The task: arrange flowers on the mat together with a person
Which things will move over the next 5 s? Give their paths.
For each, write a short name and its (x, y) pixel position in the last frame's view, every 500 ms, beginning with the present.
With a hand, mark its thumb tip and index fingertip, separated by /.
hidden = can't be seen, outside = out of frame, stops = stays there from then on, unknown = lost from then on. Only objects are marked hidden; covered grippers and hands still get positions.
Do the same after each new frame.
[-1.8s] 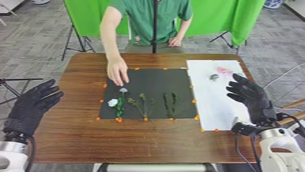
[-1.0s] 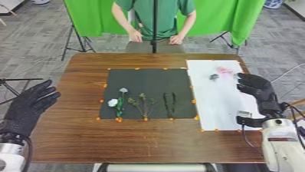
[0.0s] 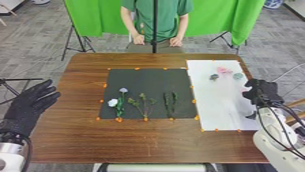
pale pink rose: (245, 92) hidden hidden (157, 88) (146, 92) (135, 95) (133, 95) (133, 95) (134, 95) (137, 92) (133, 93)
right robot hand: (243, 94)/(245, 85) (242, 94)/(245, 87) (201, 92)/(200, 86) (160, 90)/(155, 85) (148, 93)/(143, 87) (137, 95)/(131, 90) (135, 95)/(129, 90) (135, 95)/(129, 89) (135, 94)/(130, 88) (137, 92)/(132, 85) (136, 92)/(132, 85)

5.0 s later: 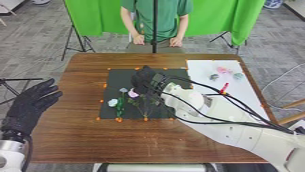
dark blue-grey flower: (214, 77) (214, 77) (214, 77) (214, 77) (214, 77) (214, 77) (214, 77) (214, 77) (199, 82) (163, 94) (149, 100)
left robot hand: (52, 98)/(54, 80) (52, 98)/(54, 80) (52, 98)/(54, 80) (49, 97)/(50, 79) (46, 97)/(45, 78) (48, 96)/(46, 78) (50, 96)/(48, 78) (50, 96)/(50, 77) (51, 96)/(50, 78) stops
right robot hand: (136, 92)/(132, 85) (137, 93)/(132, 85) (137, 94)/(132, 85) (163, 82)/(159, 69) (195, 66)/(193, 49) (215, 81)/(212, 64) (234, 96)/(232, 78) (235, 95)/(233, 77) (235, 95)/(233, 76) (237, 96)/(235, 76) (238, 96)/(236, 76)
human hand on the left: (144, 38)/(143, 44) (144, 38)/(143, 44) (144, 38)/(143, 44) (144, 38)/(143, 44) (144, 37)/(143, 43) (136, 35)/(134, 40) (128, 32)/(126, 38) (201, 64)/(198, 70) (206, 79)/(202, 85) (168, 93)/(164, 97) (147, 78)/(142, 82)

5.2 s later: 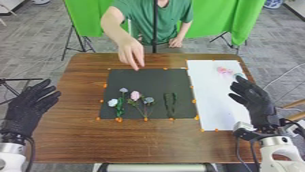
pale teal flower: (238, 76) (238, 76) (238, 76) (238, 76) hidden hidden hidden hidden hidden (168, 74) (168, 86)
right robot hand: (238, 96)/(236, 76) (242, 95)/(243, 76) (232, 92)/(230, 76) (227, 84)/(227, 70) (229, 76)/(233, 62) (231, 79)/(235, 65) (233, 80)/(238, 69) (233, 79)/(237, 72) (215, 78)/(216, 72) (170, 76)/(165, 70) (170, 87)/(165, 82)
human hand on the left: (143, 65)/(137, 70) (130, 25)/(129, 29) (139, 33)/(137, 37) (144, 37)/(142, 43) stops

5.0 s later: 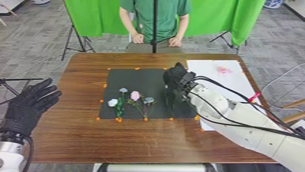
large pink lily: (224, 71) (224, 71) (224, 71) (224, 71) (224, 71) (224, 71) (224, 71) (224, 71) (219, 69) (213, 65) (182, 102)
right robot hand: (170, 87)/(165, 82) (169, 87)/(164, 80) (168, 86)/(163, 78) (176, 86)/(165, 70) (227, 81)/(227, 61) (234, 90)/(233, 70) (234, 92)/(233, 72) (234, 92)/(233, 72) (232, 93)/(231, 73) stops
human hand on the left: (143, 37)/(142, 43) (143, 37)/(142, 43) (143, 37)/(142, 43) (143, 37)/(142, 43) (143, 37)/(142, 42) (138, 37)/(137, 42) (129, 22)/(127, 27) (206, 48)/(204, 54) (221, 59)/(219, 64) (214, 63)/(211, 66) (184, 100)/(179, 102)

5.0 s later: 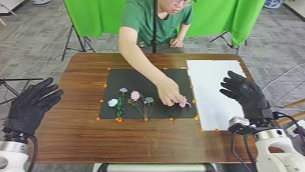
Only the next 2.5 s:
human hand on the left: (184, 100)/(179, 102) (157, 59)/(154, 65) (152, 50)/(150, 56) (146, 41)/(145, 47) (144, 38)/(143, 43) (143, 37)/(143, 43)

